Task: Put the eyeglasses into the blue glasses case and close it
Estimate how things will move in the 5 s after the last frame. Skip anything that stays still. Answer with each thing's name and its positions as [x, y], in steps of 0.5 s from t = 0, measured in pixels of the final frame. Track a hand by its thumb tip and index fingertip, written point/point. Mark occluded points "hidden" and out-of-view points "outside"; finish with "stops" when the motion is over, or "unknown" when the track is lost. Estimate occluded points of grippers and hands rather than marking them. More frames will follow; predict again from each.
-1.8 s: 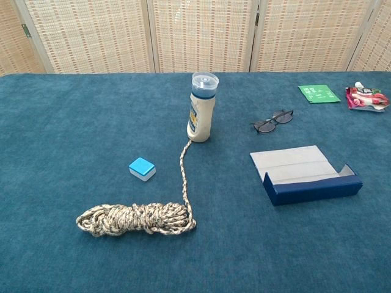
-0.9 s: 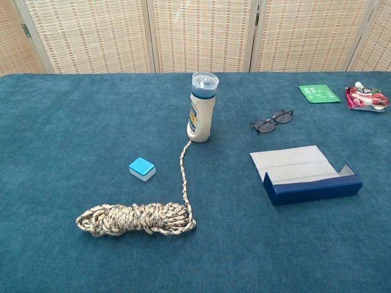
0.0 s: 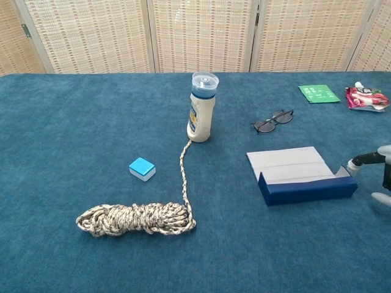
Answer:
blue glasses case: [301, 176] [255, 183] [255, 184] [255, 184] [289, 181] [302, 179] [305, 179] [295, 180] [275, 178] [267, 175] [267, 175]
silver robot hand: [373, 195]/[349, 175] [335, 213]/[307, 198] [291, 162]/[270, 175] [214, 181]/[205, 197] [249, 155]/[238, 167] [290, 161]/[260, 140] [309, 179]/[269, 137] [285, 186]/[246, 145] [247, 174]/[212, 135] [260, 140]/[237, 111] [273, 116]/[259, 100]

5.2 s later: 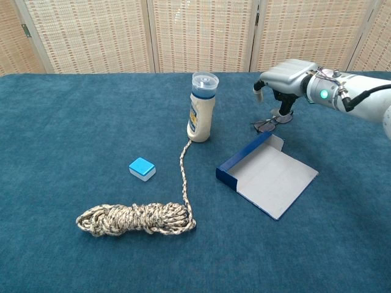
dark-framed eyeglasses: [273, 121] [274, 121] [274, 120] [275, 121] [284, 126] [289, 125] [285, 124] [277, 141] [266, 161] [263, 164] [263, 164]
silver robot hand: [272, 112]/[260, 101] [273, 120]/[263, 113] [280, 122]/[269, 112] [284, 126]/[274, 117] [286, 126]/[284, 122] [289, 123]/[288, 119] [287, 119]/[284, 113] [284, 133]/[275, 127] [274, 148]/[269, 143] [279, 148]/[245, 115] [298, 136]/[257, 92]

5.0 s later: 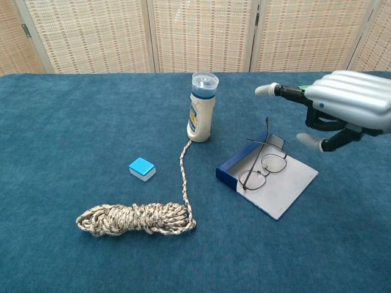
dark-framed eyeglasses: [263, 164] [263, 164] [263, 165] [265, 170] [266, 175] [266, 175] [265, 174] [259, 172] [248, 165] [244, 163] [244, 163]
silver robot hand: [298, 136]/[257, 92] [307, 149]/[263, 127] [304, 159]/[263, 135] [309, 174]/[271, 150] [310, 180]/[273, 158] [300, 172]/[263, 135] [278, 170]/[239, 114] [261, 173]/[222, 124] [246, 167]/[209, 126] [262, 161]/[227, 123] [299, 169]/[270, 134]

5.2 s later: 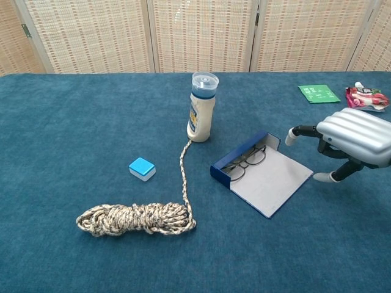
blue glasses case: [261, 173] [261, 173] [261, 173] [255, 169] [248, 164] [247, 162] [260, 166] [245, 160] [234, 155] stops
dark-framed eyeglasses: [244, 163] [244, 163] [243, 163] [238, 162] [236, 162] [235, 161] [251, 168] [240, 162] [231, 157] hidden hidden
silver robot hand: [315, 176]/[288, 144] [312, 181]/[287, 150] [308, 180]/[280, 150] [299, 173]/[274, 143] [286, 163]/[270, 145] [285, 165]/[283, 159] [298, 168]/[298, 162] [277, 152]/[276, 146] [256, 140]/[245, 129] [246, 134]/[220, 109] [255, 141]/[221, 106]

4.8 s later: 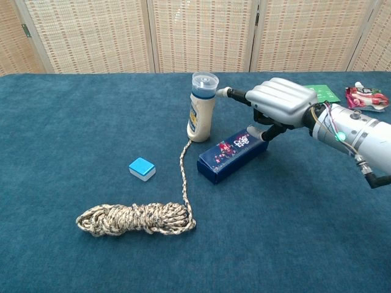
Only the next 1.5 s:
silver robot hand: [248, 129]/[217, 93] [257, 149]/[225, 119] [255, 151]/[231, 130] [256, 151]/[236, 131]

